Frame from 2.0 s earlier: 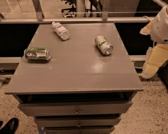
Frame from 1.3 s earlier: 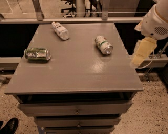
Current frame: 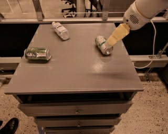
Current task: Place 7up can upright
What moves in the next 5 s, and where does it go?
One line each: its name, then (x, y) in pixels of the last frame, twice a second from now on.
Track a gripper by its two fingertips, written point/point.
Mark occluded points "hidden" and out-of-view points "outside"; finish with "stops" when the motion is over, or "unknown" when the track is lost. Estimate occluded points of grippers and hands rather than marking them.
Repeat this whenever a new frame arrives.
white and green 7up can: (104, 45) (104, 45) (104, 45) (104, 45) (104, 45) (104, 45) (104, 45) (105, 44) (108, 41) (112, 34) (115, 30)
robot gripper with yellow fingers: (107, 46)/(121, 26) (100, 41)/(117, 24) (94, 39)/(114, 25) (88, 39)/(112, 28) (83, 38)/(110, 31) (84, 44)/(111, 36) (88, 47)/(112, 39) (95, 46)/(109, 40) (99, 42)/(110, 37) (103, 35)/(110, 26) (107, 30)/(113, 22)

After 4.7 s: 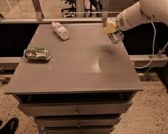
white and green 7up can: (113, 32) (116, 30) (116, 29) (114, 29) (111, 29) (113, 34) (114, 40) (114, 43) (115, 45) (116, 47) (116, 47)
robot gripper with yellow fingers: (104, 32)/(110, 22) (108, 28)/(114, 22) (108, 27)/(115, 21) (106, 27)/(114, 21) (104, 27)/(113, 20) (106, 33)/(115, 26) (109, 40)/(117, 32) (109, 43)/(117, 36) (110, 45)/(118, 38) (111, 49)/(119, 41) (116, 53)/(124, 38)

